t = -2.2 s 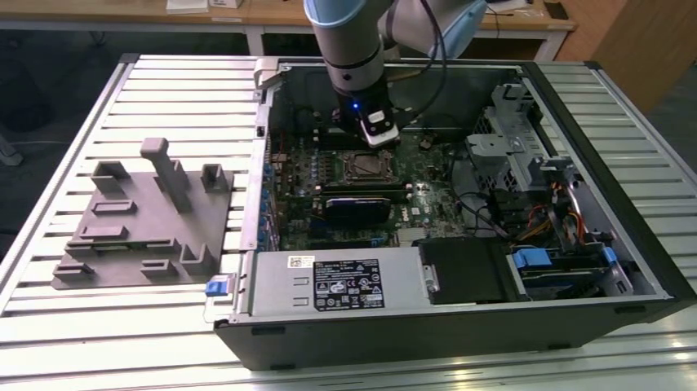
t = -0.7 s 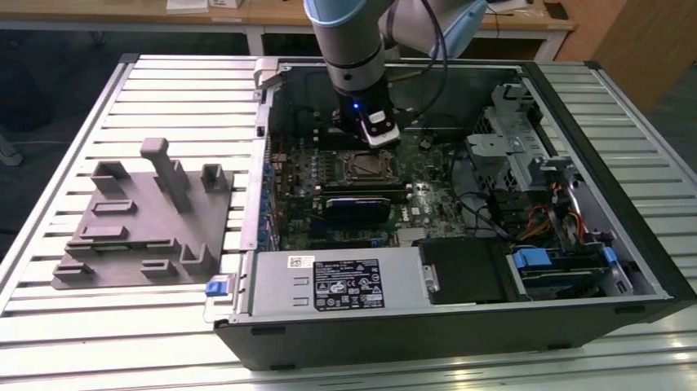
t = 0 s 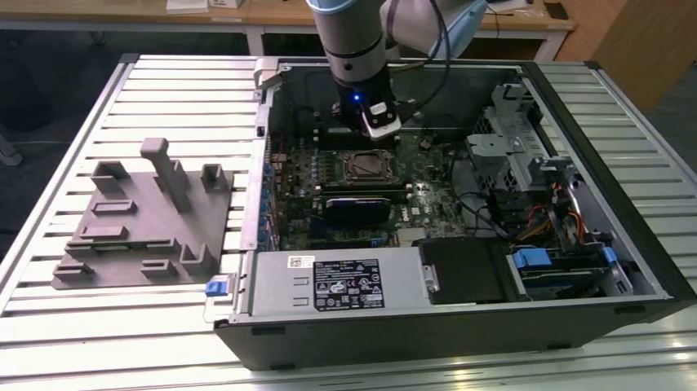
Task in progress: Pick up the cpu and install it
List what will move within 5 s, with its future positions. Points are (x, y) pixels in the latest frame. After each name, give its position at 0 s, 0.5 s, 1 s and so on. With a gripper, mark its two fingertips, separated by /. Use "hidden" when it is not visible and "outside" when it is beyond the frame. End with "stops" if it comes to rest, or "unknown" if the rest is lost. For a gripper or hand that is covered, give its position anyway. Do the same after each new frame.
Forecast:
gripper: (377, 147)/(377, 147) (377, 146)/(377, 146) (375, 147)/(374, 147) (369, 148)/(369, 148) (367, 150)/(367, 150) (367, 154)/(367, 154) (367, 158)/(366, 158) (367, 161)/(367, 161) (368, 165)/(368, 165) stops

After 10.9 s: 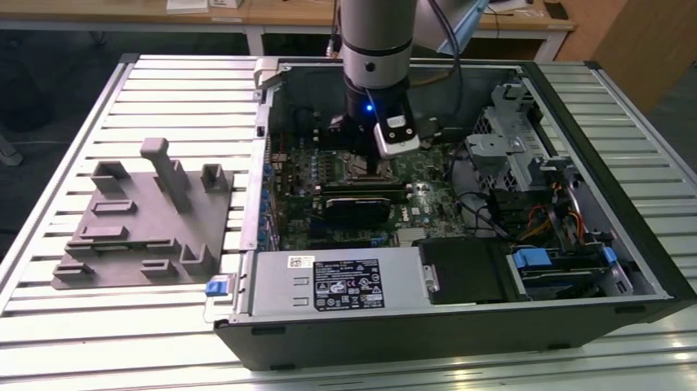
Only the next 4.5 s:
gripper: (373, 176)/(373, 175) (373, 177)/(372, 176) (371, 177)/(370, 177) (366, 178)/(366, 178) (363, 179)/(363, 179) (362, 182)/(361, 182) (360, 184)/(360, 184) (358, 184)/(357, 184) stops

